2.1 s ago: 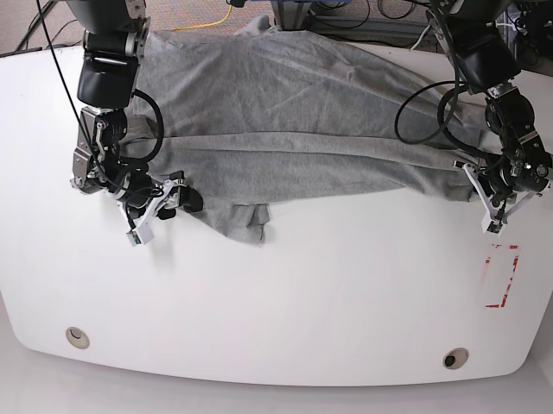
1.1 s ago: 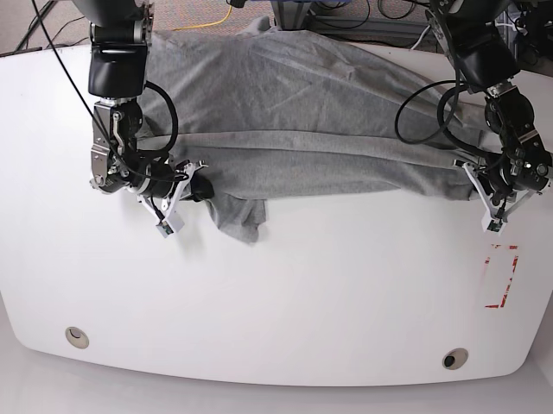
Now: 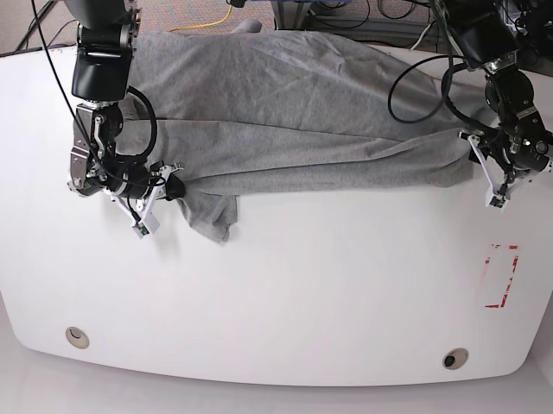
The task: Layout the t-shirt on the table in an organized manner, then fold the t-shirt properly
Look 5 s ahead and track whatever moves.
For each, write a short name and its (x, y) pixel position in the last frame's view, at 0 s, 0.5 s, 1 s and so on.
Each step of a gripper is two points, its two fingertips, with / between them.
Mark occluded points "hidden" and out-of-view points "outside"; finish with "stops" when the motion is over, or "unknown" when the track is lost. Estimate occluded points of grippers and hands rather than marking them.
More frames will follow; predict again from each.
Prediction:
robot's left gripper: (499, 170)/(478, 162) (521, 208)/(490, 198) (503, 182)/(474, 177) (492, 162)/(464, 156) (489, 160)/(462, 153) (471, 160)/(444, 150) (489, 164)/(462, 157) (480, 168)/(453, 159) (475, 158)/(447, 149) (487, 173)/(459, 165) (487, 190)/(460, 186)

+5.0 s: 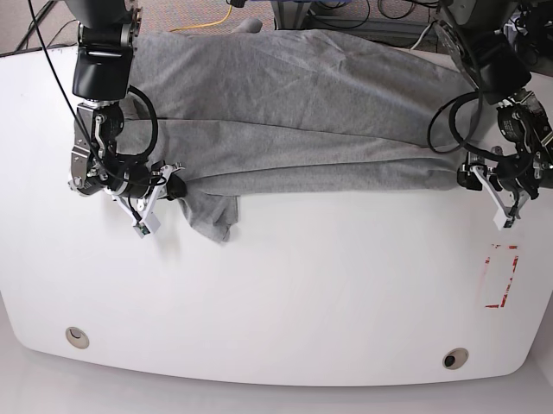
grey t-shirt: (281, 115) (281, 115) (281, 115) (281, 115) (281, 115) (281, 115) (281, 115) (281, 116) (280, 132) (280, 144) (280, 153)
robot's left gripper: (487, 190)/(460, 186) (481, 178)/(455, 175) (476, 164)/(451, 160) (474, 163)/(449, 159) (460, 180)/(435, 174) (459, 184)/(435, 178) (450, 182)/(441, 179) (440, 186)/(440, 186) (446, 241)/(446, 241) (464, 286)/(464, 285) (466, 309)/(465, 309)
robot's right gripper: (182, 193)/(180, 194) (182, 193)/(180, 194) (182, 193)/(180, 194) (182, 193)/(180, 194) (182, 193)/(180, 194) (182, 193)/(180, 194) (182, 193)/(180, 194) (182, 194)/(180, 194) (166, 216)/(164, 217) (157, 260)/(155, 261) (153, 290)/(144, 292)

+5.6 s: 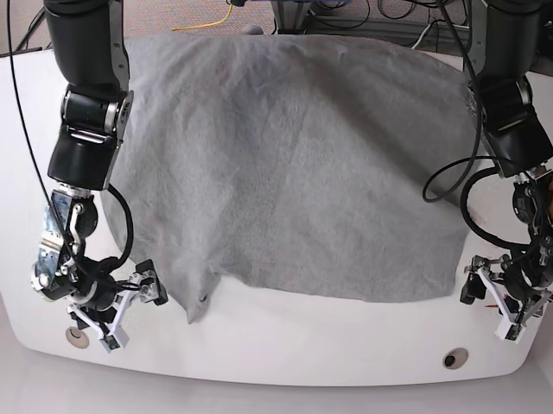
grey t-shirt: (280, 165) (280, 163) (280, 163) (280, 163) (278, 165) (276, 172) (273, 180) stops
robot's left gripper: (497, 316)/(464, 306) (498, 290)/(464, 274) (455, 228)/(425, 211) (433, 169)/(427, 165) (439, 126)/(436, 124) (439, 95)/(436, 93) (452, 99)/(449, 97) (459, 162)/(455, 160) (450, 266)/(446, 264) (404, 252)/(401, 250) (387, 242)/(385, 241)
robot's right gripper: (165, 302)/(121, 316) (173, 244)/(135, 261) (180, 190)/(180, 190) (184, 158)/(184, 158) (175, 167)/(174, 167) (164, 206)/(163, 206) (158, 216)/(157, 216) (140, 231)/(139, 231) (163, 232)/(162, 232) (167, 229)/(166, 230) (166, 212)/(165, 212)

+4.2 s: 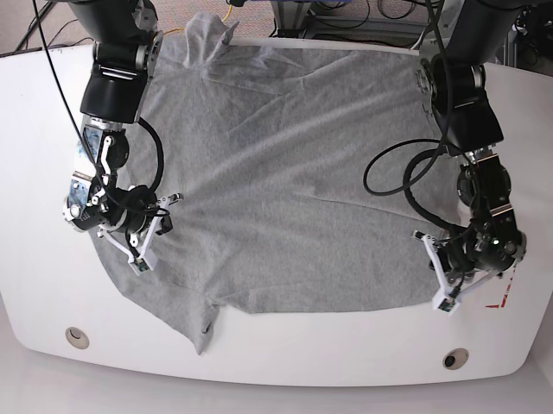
grey t-shirt: (272, 180) (272, 180) (270, 185) (267, 192) stops
robot's left gripper: (432, 269)/(428, 267) (397, 242)/(394, 241) (386, 248)/(384, 247) (396, 263)/(387, 260) (426, 260)/(418, 258) (466, 235)/(457, 232) (489, 204)/(479, 200) (511, 180)/(484, 167) (516, 147)/(489, 135) stops
robot's right gripper: (167, 228)/(166, 229) (166, 225)/(165, 226) (168, 218)/(167, 218) (168, 245)/(168, 245) (159, 256)/(158, 256) (139, 211)/(106, 220) (108, 144)/(72, 144) (106, 102)/(73, 99) (114, 80)/(84, 75) (126, 89)/(97, 84) (145, 95)/(116, 91)

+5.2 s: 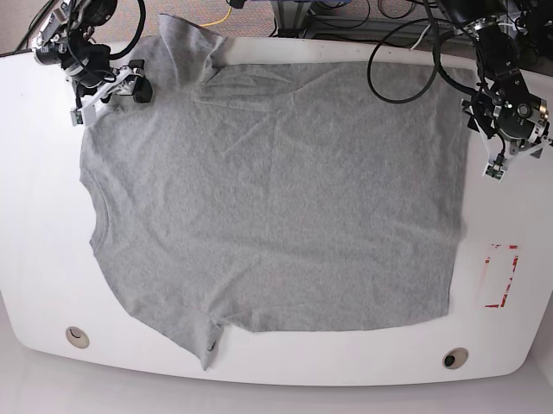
robot's left gripper: (514, 145)/(487, 133) (531, 133)/(504, 124) (508, 112)/(482, 104) (503, 106)/(477, 96) (492, 108)/(466, 97) (486, 102)/(459, 90) (497, 84)/(473, 77) (482, 88)/(457, 80) (482, 84)/(458, 75) (482, 93)/(458, 86) (469, 89)/(445, 80)
robot's right gripper: (148, 96)/(120, 93) (138, 89)/(137, 89) stops

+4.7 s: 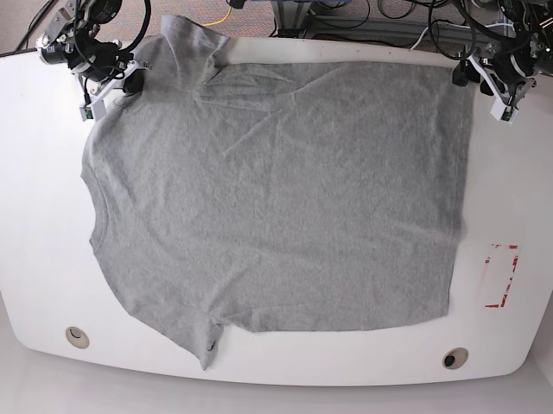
grey t-shirt: (266, 193) (266, 193) (266, 193) (268, 190) (269, 187) (269, 193) (267, 202) (266, 211) (265, 221) stops
robot's left gripper: (478, 93)/(455, 85) (469, 89)/(445, 80) (462, 84)/(456, 82) (460, 82)/(457, 81) (468, 89)/(467, 89) (484, 113)/(483, 112) (487, 142)/(486, 142) (464, 184)/(463, 183) (463, 192)/(462, 191) (470, 195)/(453, 189) (488, 217)/(460, 205)
robot's right gripper: (137, 87)/(136, 87) (137, 87)/(136, 87) (137, 87)/(136, 87) (137, 87)/(136, 87) (138, 71)/(137, 71) (137, 88)/(136, 88) (125, 118)/(125, 118) (116, 143)/(115, 143) (110, 163)/(110, 163) (116, 166)/(96, 163) (119, 147)/(84, 147)

